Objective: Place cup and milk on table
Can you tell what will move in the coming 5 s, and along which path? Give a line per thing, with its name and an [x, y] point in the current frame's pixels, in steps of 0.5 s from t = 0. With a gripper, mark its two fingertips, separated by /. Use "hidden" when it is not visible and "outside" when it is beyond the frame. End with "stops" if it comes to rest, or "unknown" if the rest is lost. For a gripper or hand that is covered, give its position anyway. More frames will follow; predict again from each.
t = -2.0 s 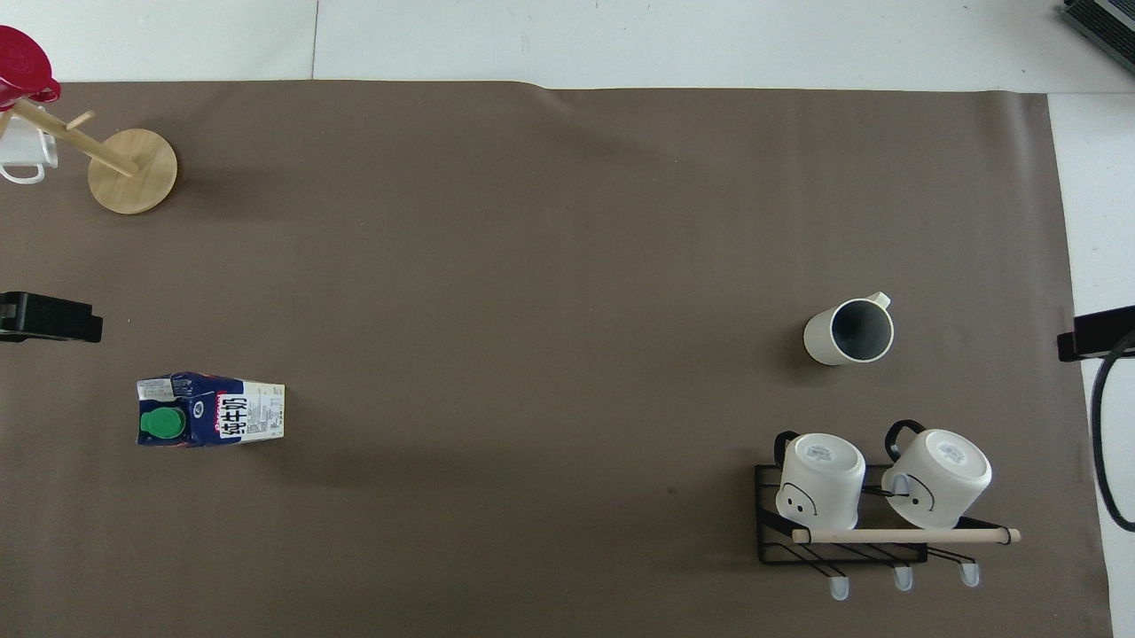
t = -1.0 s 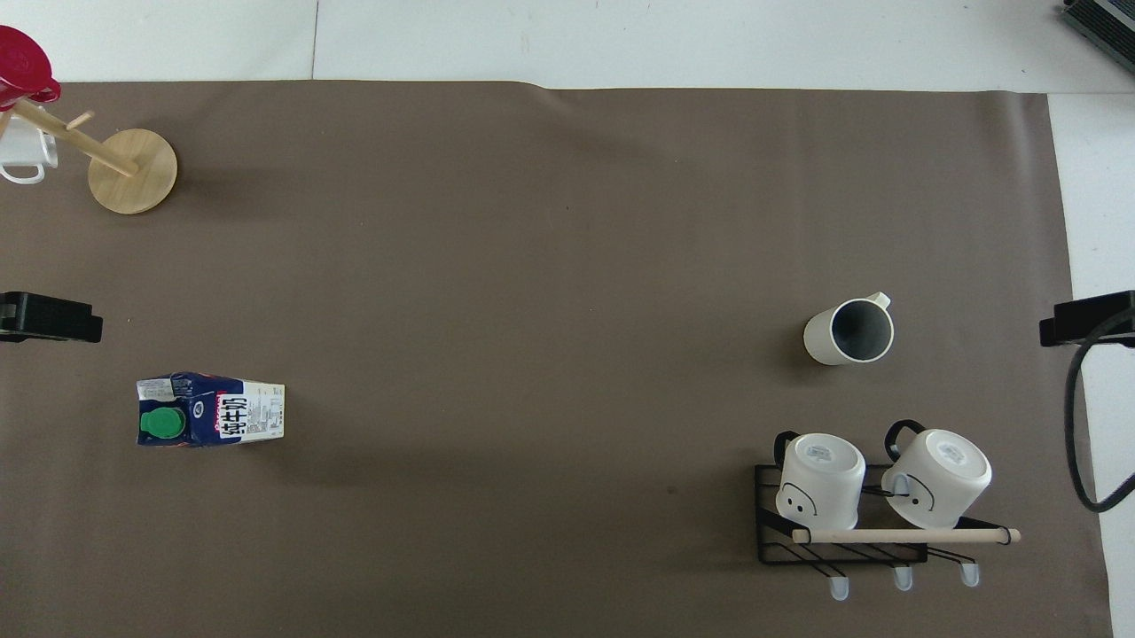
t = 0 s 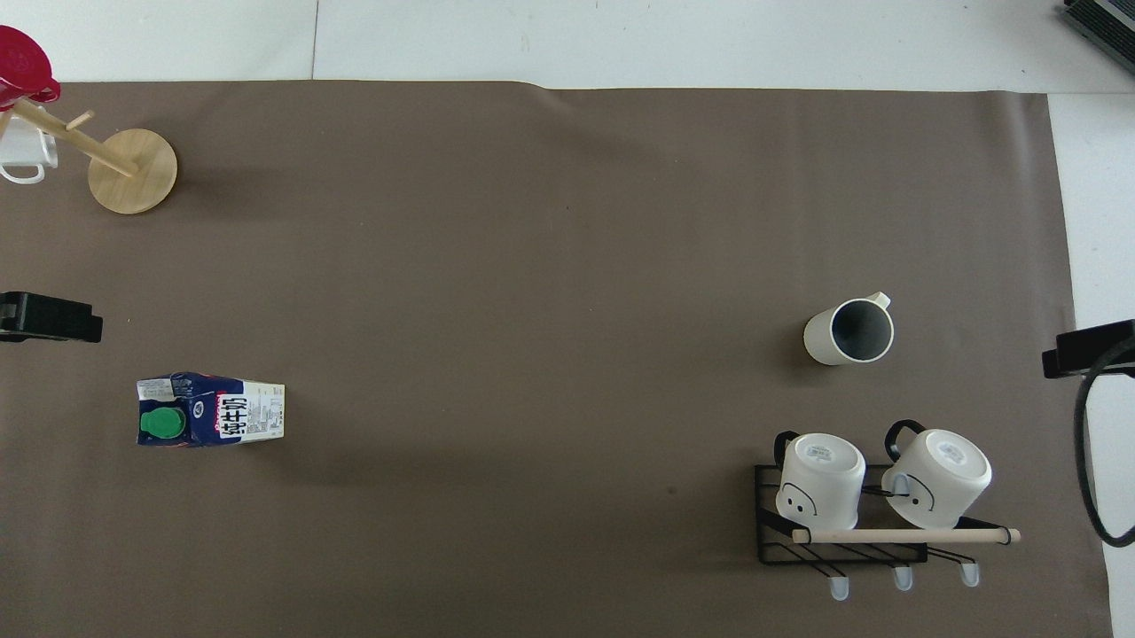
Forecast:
robot's right gripper: outside/[1053, 363] outside/[1056, 369] [1123, 350]/[1018, 349] [1060, 308]/[965, 308] [974, 290]/[890, 293] [911, 314]/[836, 320] [876, 320]/[808, 324] [859, 338]/[795, 341] [847, 338]/[797, 340] [821, 337]/[818, 337] [821, 326]/[818, 326]

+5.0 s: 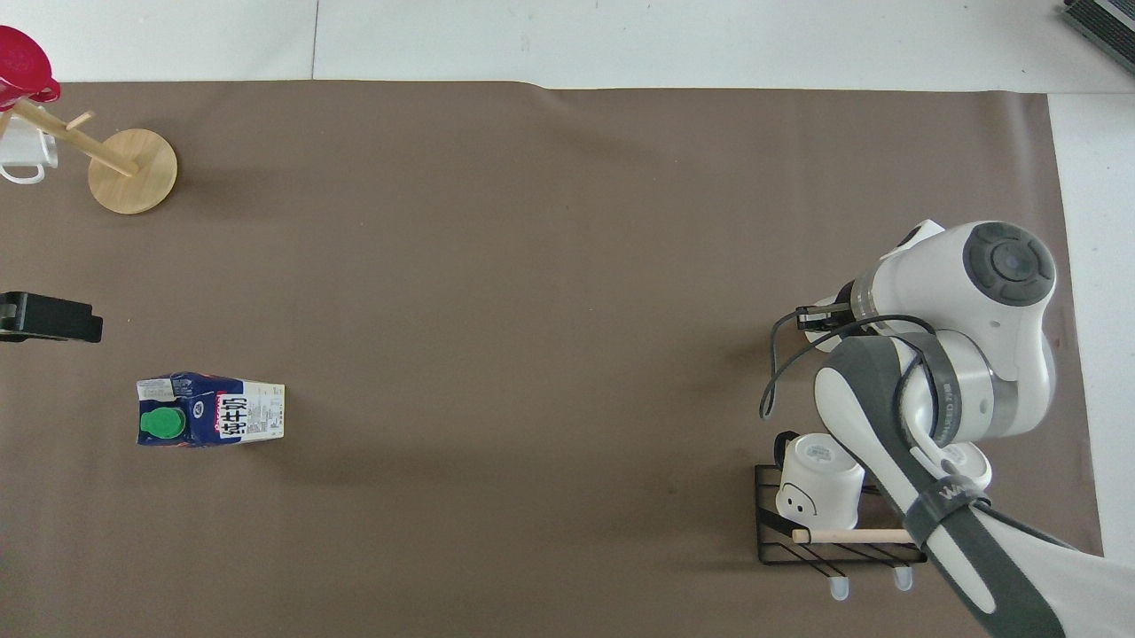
white cup with dark interior: [848, 323] [844, 309] [768, 319] hidden hidden hidden hidden hidden hidden hidden hidden
robot's left gripper: [88, 327]/outside [88, 327]/outside [88, 327]/outside [79, 327]/outside [78, 328]/outside [115, 364]/[14, 363] [157, 396]/[65, 394] [188, 401]/[102, 398] [200, 401]/[117, 398] [212, 403]/[131, 399] [217, 404]/[138, 398]
robot's right gripper: [821, 324]/[818, 324] [822, 308]/[819, 308] [730, 319]/[727, 320] [641, 351]/[638, 351] [592, 362]/[589, 363] [586, 384]/[583, 384] [586, 387]/[583, 387] [587, 391]/[584, 392] [585, 391]/[582, 392] [590, 393]/[576, 396] [609, 375]/[544, 388]

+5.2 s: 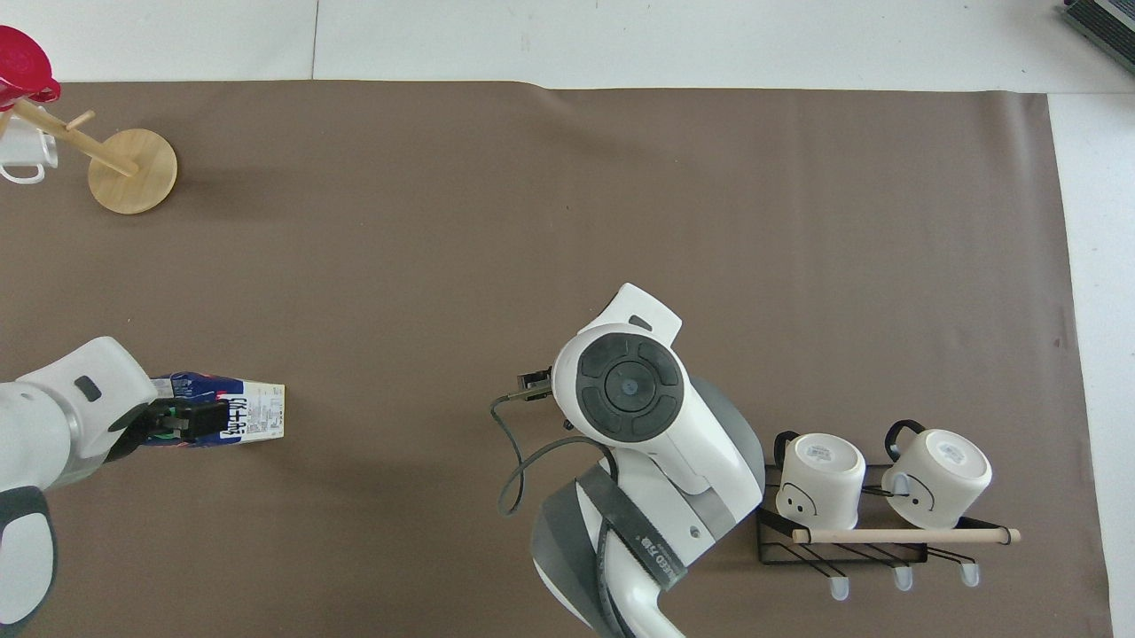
blue milk carton with green cap: [211, 409] [211, 409] [210, 406] [227, 396] [331, 392] [434, 378] [486, 365] stops
robot's left gripper: [218, 405]/[139, 399] [211, 404]/[154, 399] [203, 400]/[156, 396] [210, 389]/[165, 389] [327, 384]/[280, 388] [437, 361]/[393, 364] [495, 354]/[454, 359] [498, 353]/[448, 358] [510, 352]/[435, 357] [488, 339]/[405, 348] [338, 315]/[240, 314]
robot's right gripper: [619, 368]/[549, 381] [688, 362]/[610, 369] [833, 347]/[748, 350] [960, 333]/[874, 333] [1016, 326]/[930, 325] [1070, 309]/[973, 308] outside/[1066, 314] outside/[1078, 322] outside/[1063, 342] outside/[1061, 350] outside/[1054, 349]

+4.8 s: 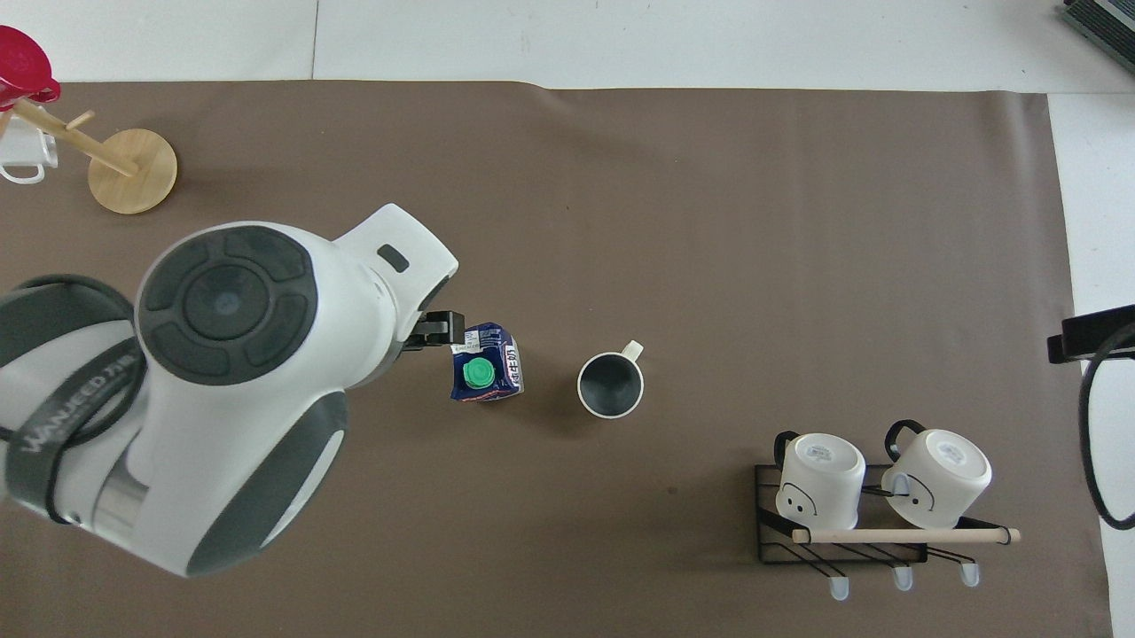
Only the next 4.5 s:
robot's left gripper: [429, 331]/[339, 335] [244, 307]/[143, 309] [162, 311]/[53, 317] [153, 330]/[45, 337] [131, 336]/[21, 339] [129, 345]/[22, 346] stops
robot's right gripper: outside/[1059, 349] outside/[1045, 344] outside/[1042, 342] outside/[1046, 341] outside/[1053, 322] outside/[1053, 322] outside/[1064, 324] stops

